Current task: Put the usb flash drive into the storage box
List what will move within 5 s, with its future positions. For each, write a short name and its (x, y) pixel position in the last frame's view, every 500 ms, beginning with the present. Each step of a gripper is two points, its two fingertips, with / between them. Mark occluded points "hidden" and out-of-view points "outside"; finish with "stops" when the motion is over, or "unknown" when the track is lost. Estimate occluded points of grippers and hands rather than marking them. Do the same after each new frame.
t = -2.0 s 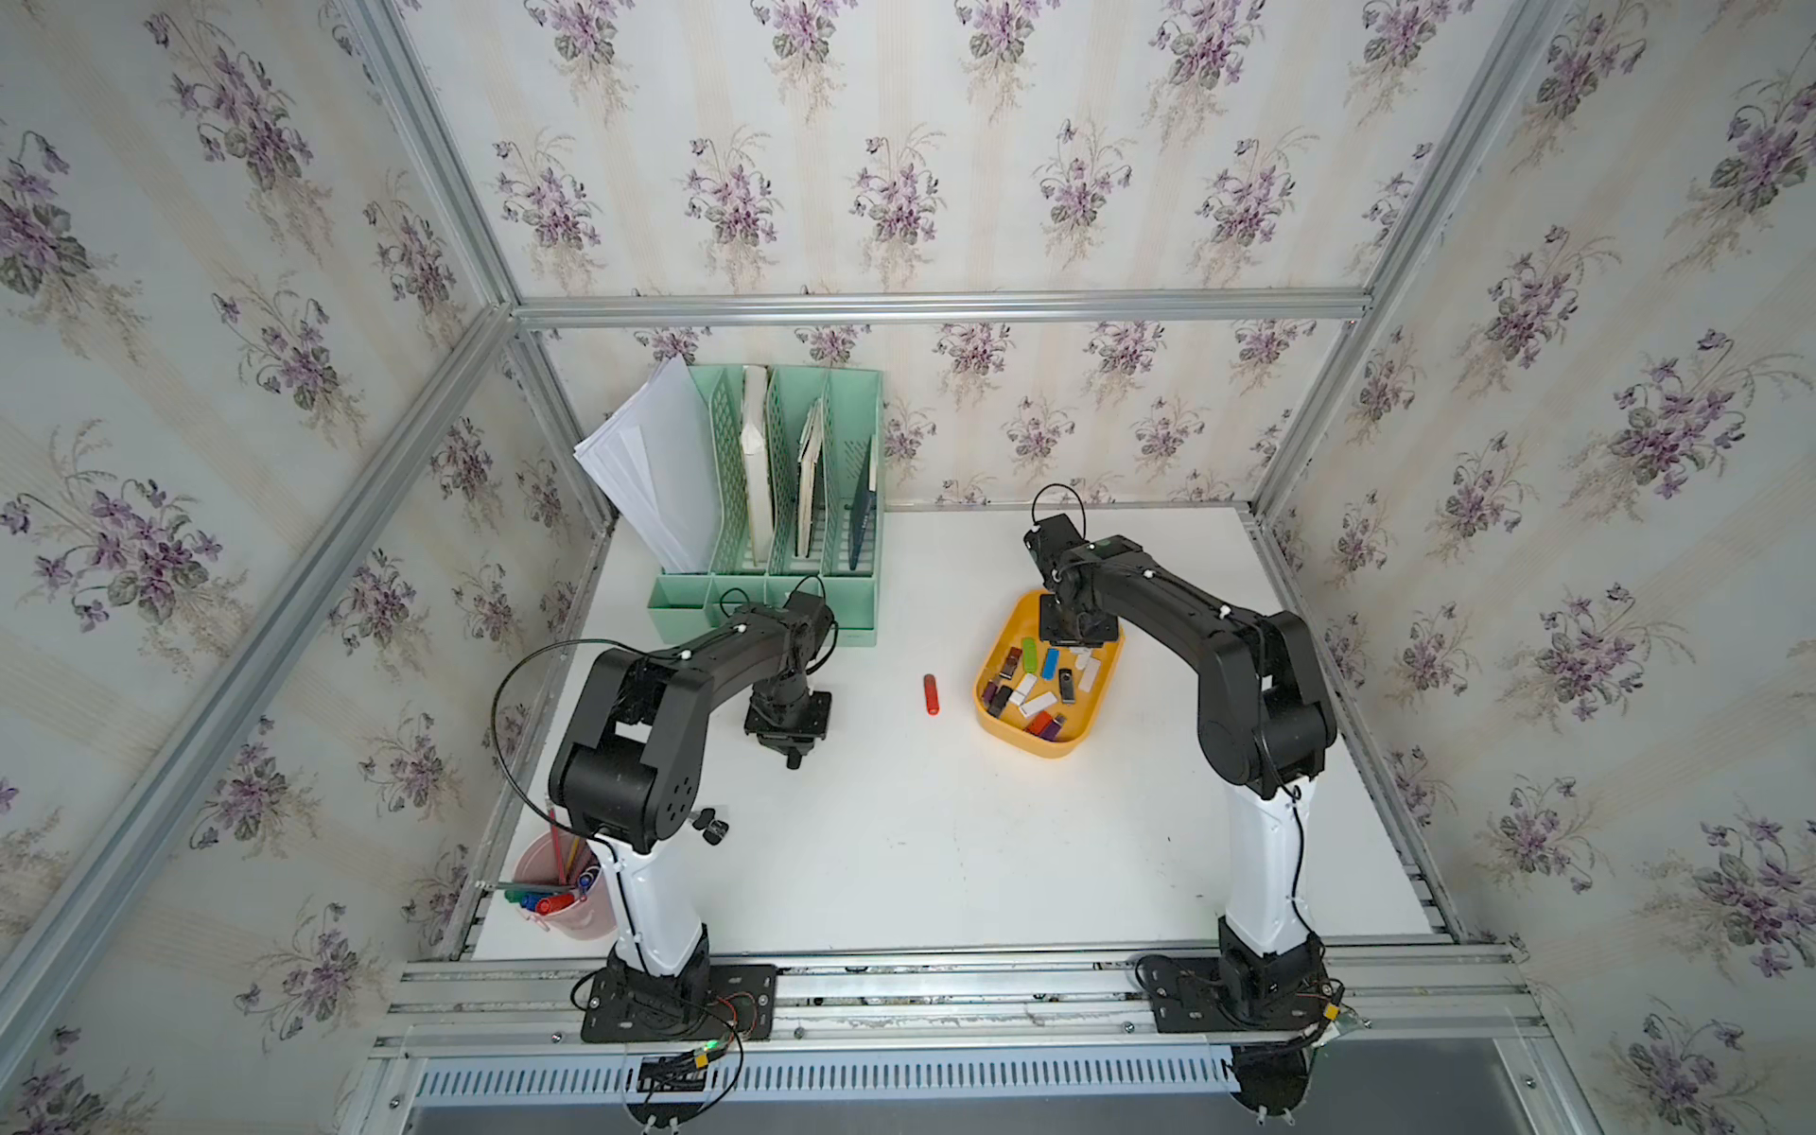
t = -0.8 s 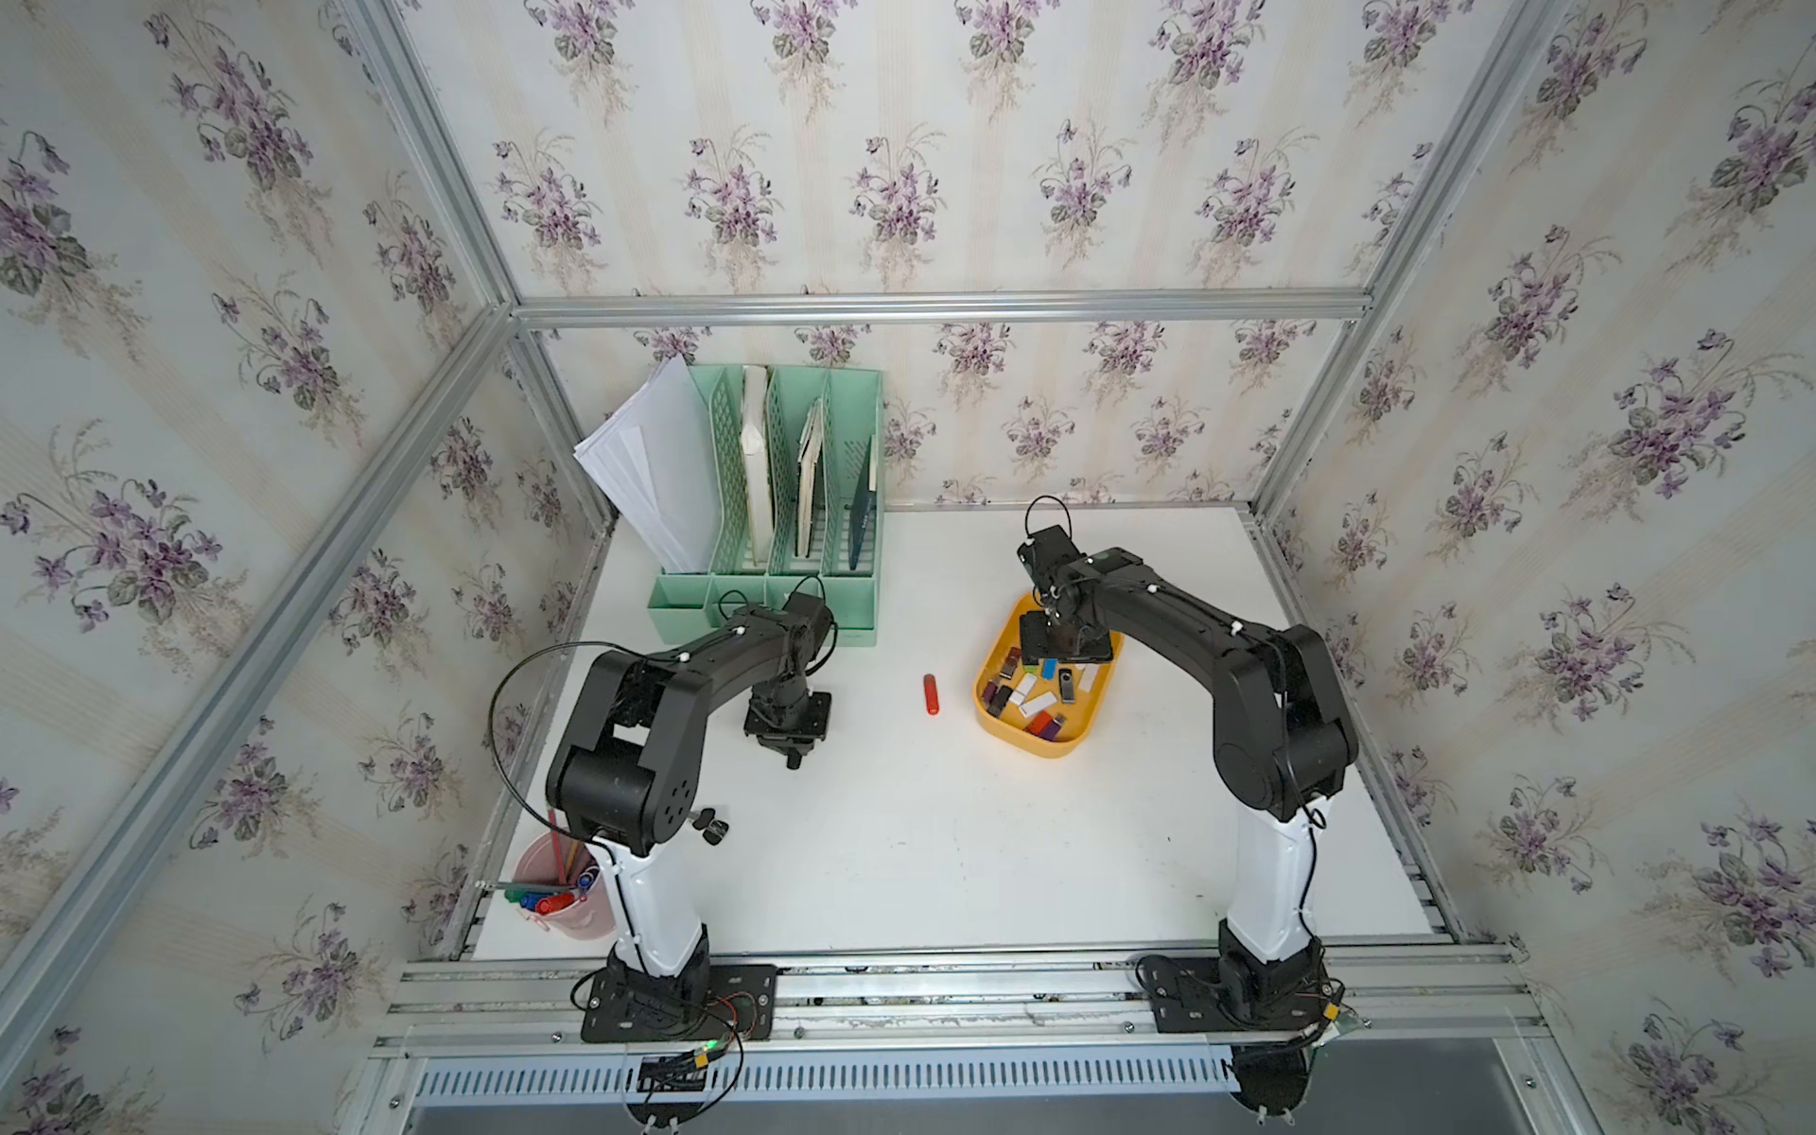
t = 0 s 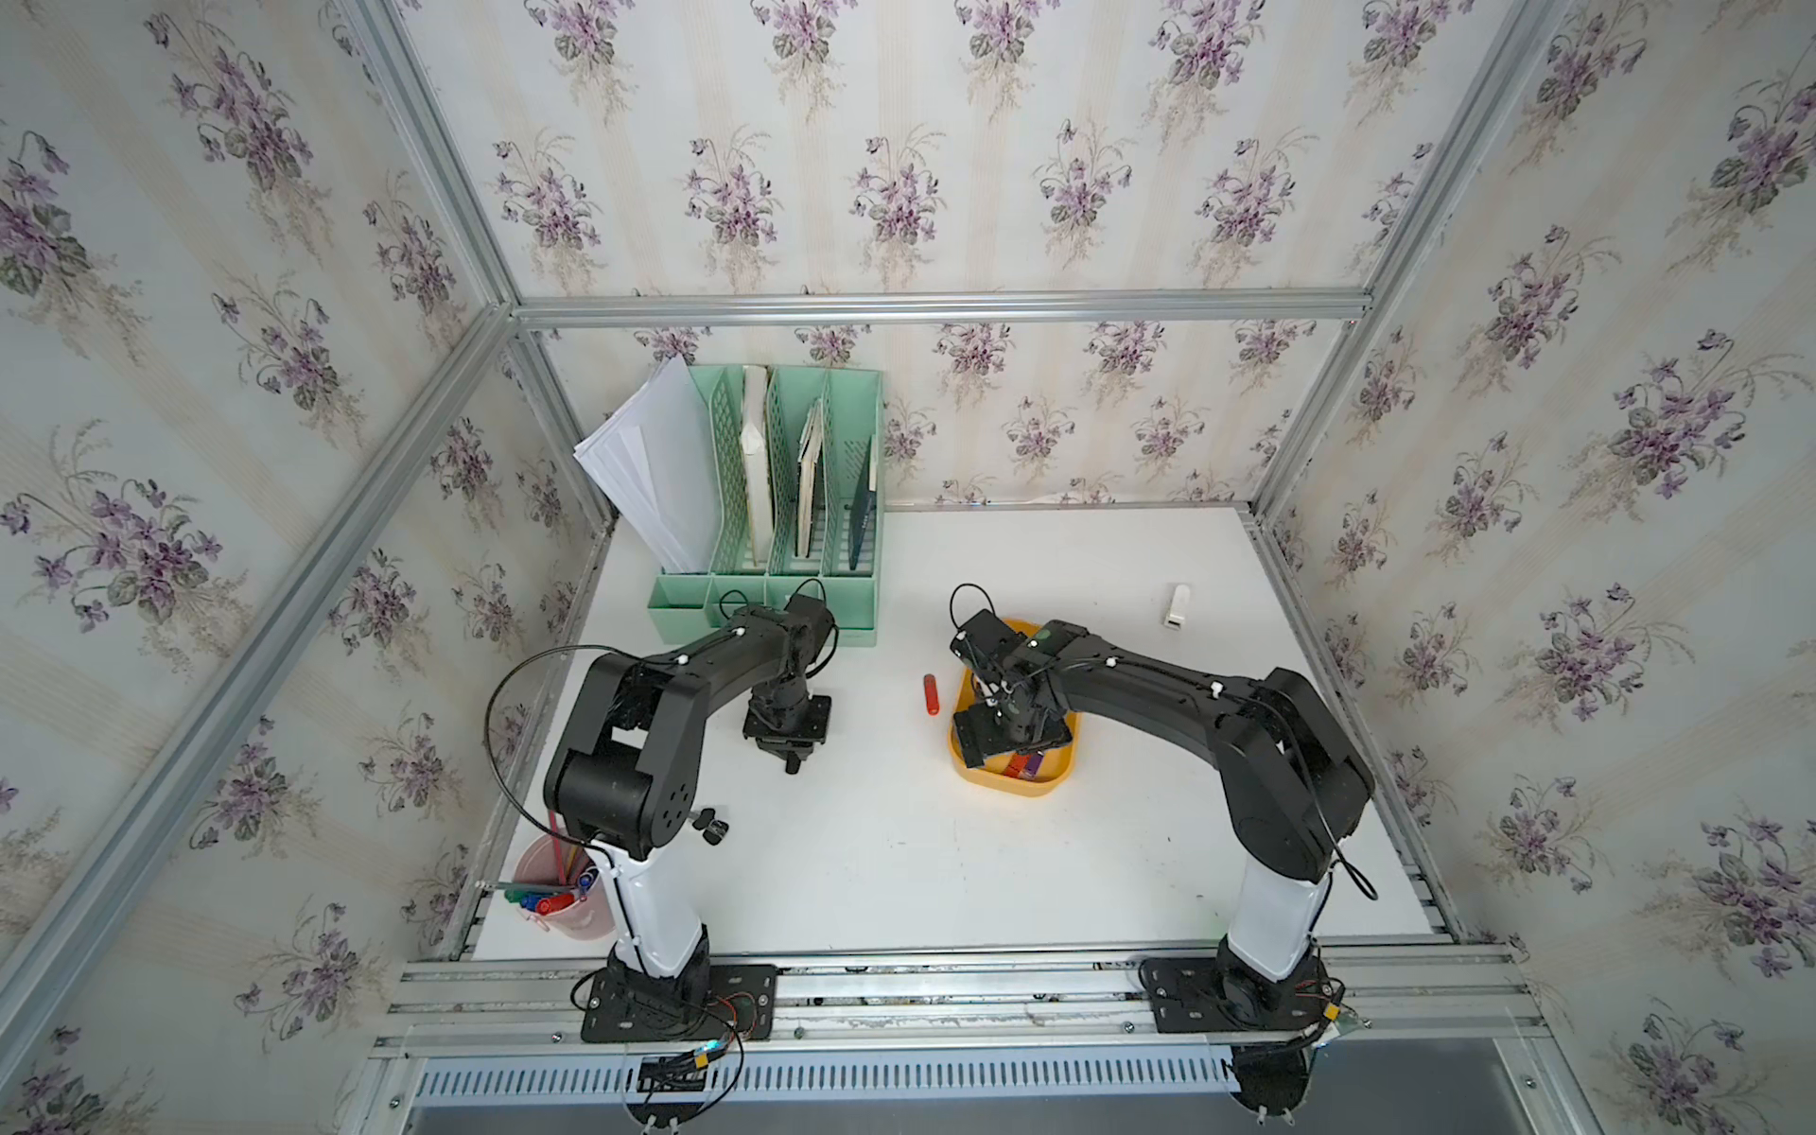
robot's left gripper: (787, 754)/(805, 756) (812, 712)/(830, 714) (912, 668)/(931, 672) (976, 684)/(995, 688) (995, 676)/(1013, 680) (892, 638)/(932, 642) (882, 668)/(923, 672) (903, 684)/(944, 691) (900, 693)/(934, 699) (885, 700)/(920, 706) (883, 699)/(918, 706)
robot's right gripper: (969, 758)/(1031, 744) (1025, 677)/(1096, 685) (1114, 694)/(1184, 722) (1115, 698)/(1184, 732) (1118, 699)/(1186, 735) (1111, 699)/(1178, 733) (1108, 699)/(1175, 731) (1103, 702)/(1170, 733) (1049, 684)/(1078, 694) (1009, 691)/(1011, 692) (998, 690)/(1001, 691)

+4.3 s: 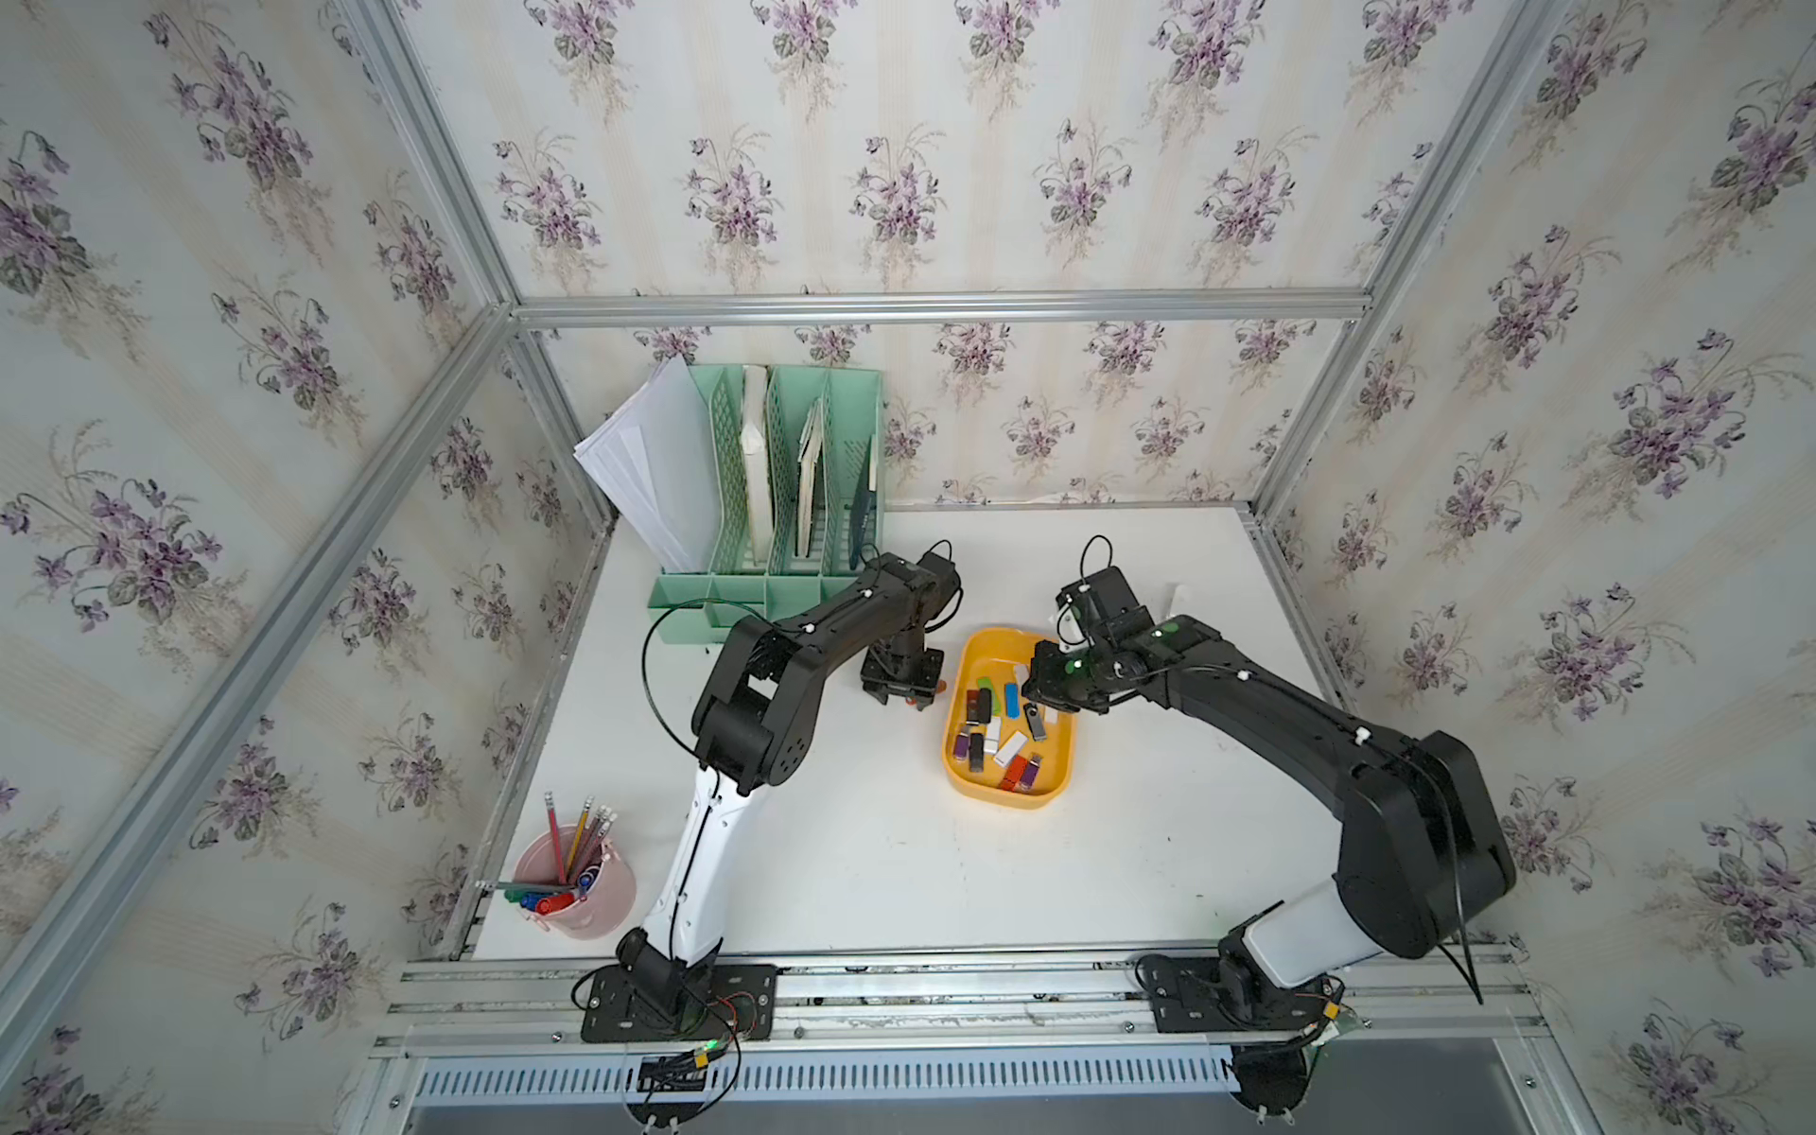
robot's right gripper: (1023, 693)/(1025, 693) (1005, 686)/(1008, 687) (999, 701)/(1002, 701) (1011, 703)/(1014, 703) (1008, 695)/(1010, 696) (993, 692)/(995, 692) (980, 702)/(983, 702) (982, 694)/(984, 693) (1000, 705)/(1003, 705) (1010, 695)/(1013, 695) (1019, 679)/(1022, 679)

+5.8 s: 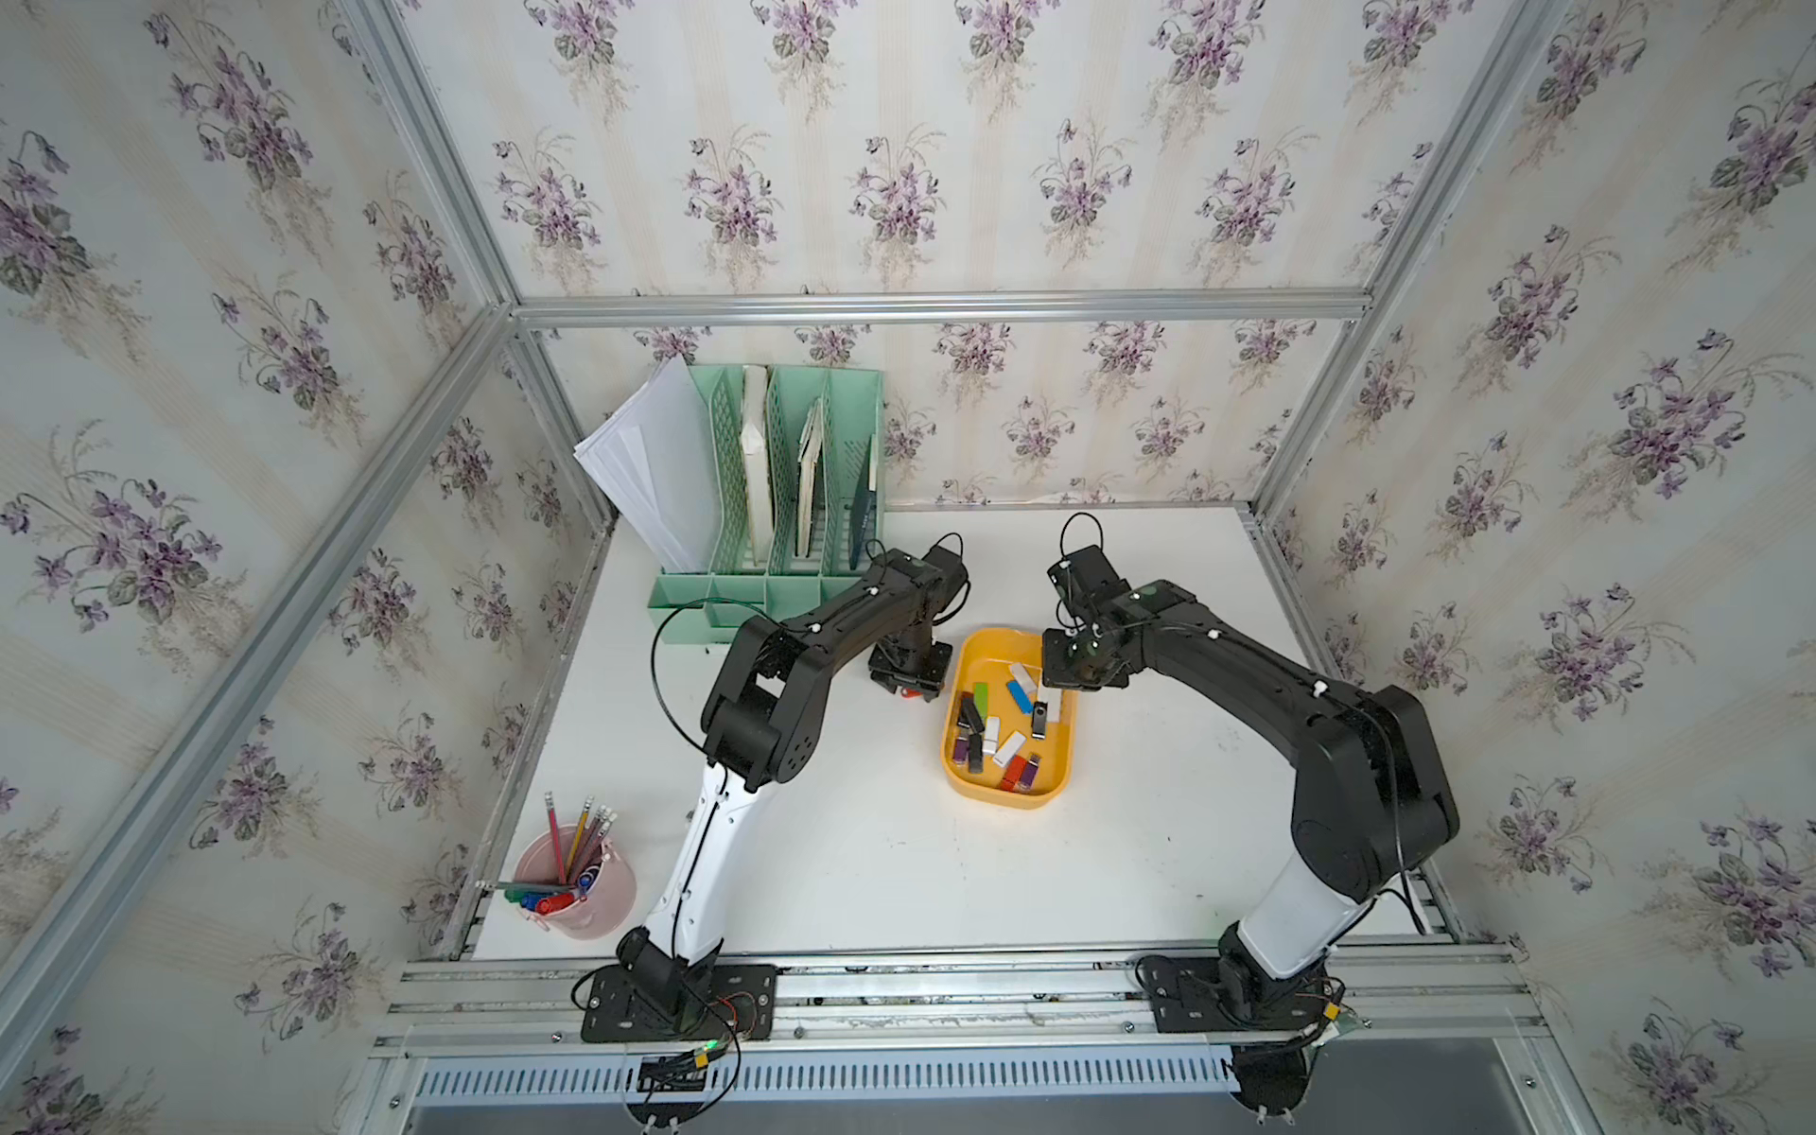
red usb flash drive: (917, 690) (919, 690) (913, 694) (906, 699) (902, 701) (906, 703) (910, 693) (914, 675) (918, 657) (933, 655) (957, 663)
robot's left gripper: (896, 688)/(930, 696) (905, 683)/(937, 691) (907, 686)/(927, 692) (901, 693)/(919, 697) (896, 687)/(919, 693) (901, 696)/(925, 703) (898, 698)/(918, 705) (901, 699)/(915, 704) (903, 673)/(917, 677) (952, 636)/(968, 641) (984, 673)/(1000, 678)
robot's right gripper: (1060, 676)/(1063, 676) (1066, 678)/(1069, 678) (1068, 680)/(1070, 680) (1073, 683)/(1076, 684) (1077, 685)/(1079, 685) (1081, 684)/(1083, 684) (1083, 686)/(1086, 687) (1083, 686)/(1086, 686) (1093, 687)/(1096, 688) (1118, 691)/(1121, 691) (1127, 690)/(1130, 690)

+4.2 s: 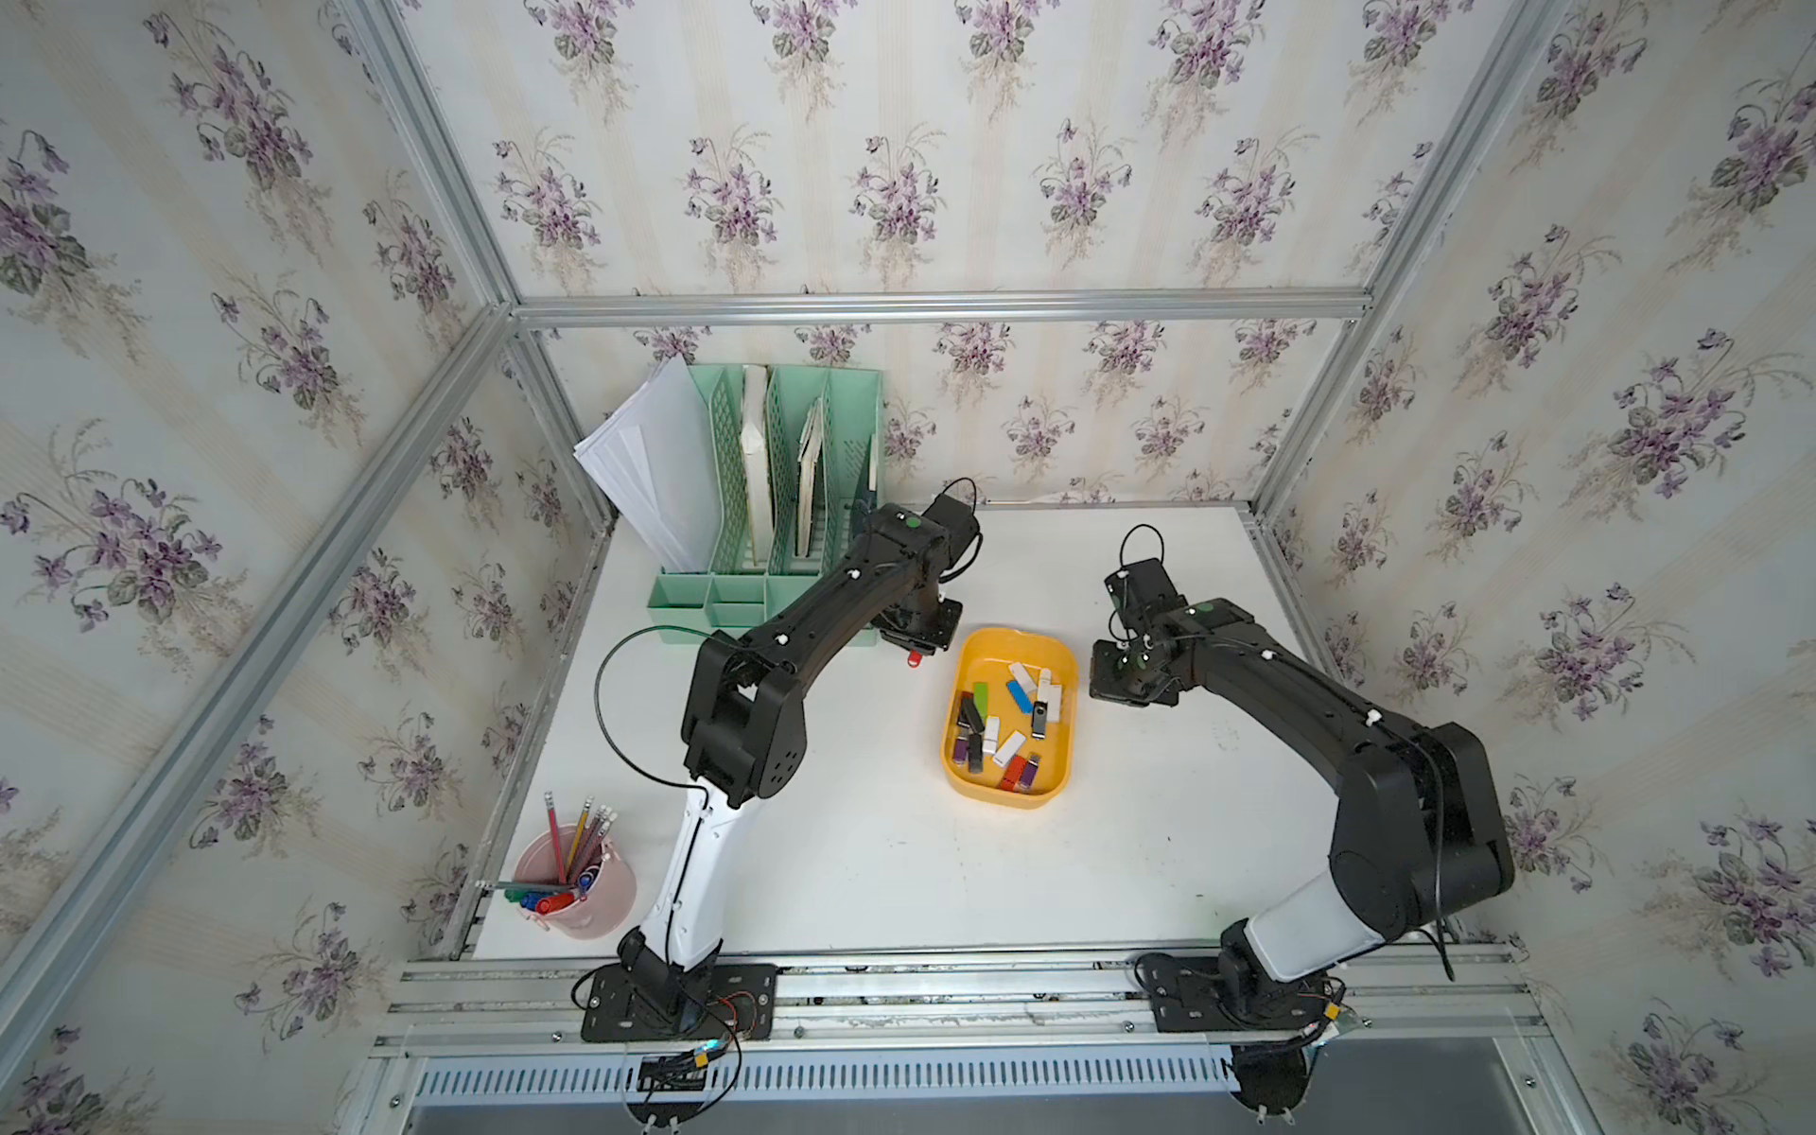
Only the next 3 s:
red usb flash drive: (919, 650) (943, 658) (967, 667) (990, 675) stops
robot's left gripper: (914, 646)/(929, 650) (967, 652)/(984, 658) (973, 667)/(1001, 674) (810, 665)/(881, 670) (649, 693)/(725, 688) (678, 673)/(747, 673) (682, 661)/(751, 661)
robot's right gripper: (1107, 690)/(1110, 691) (1121, 690)/(1124, 691) (1127, 694)/(1130, 694) (1108, 682)/(1179, 702) (1166, 669)/(1242, 690) (1169, 662)/(1242, 677) (1166, 644)/(1238, 656)

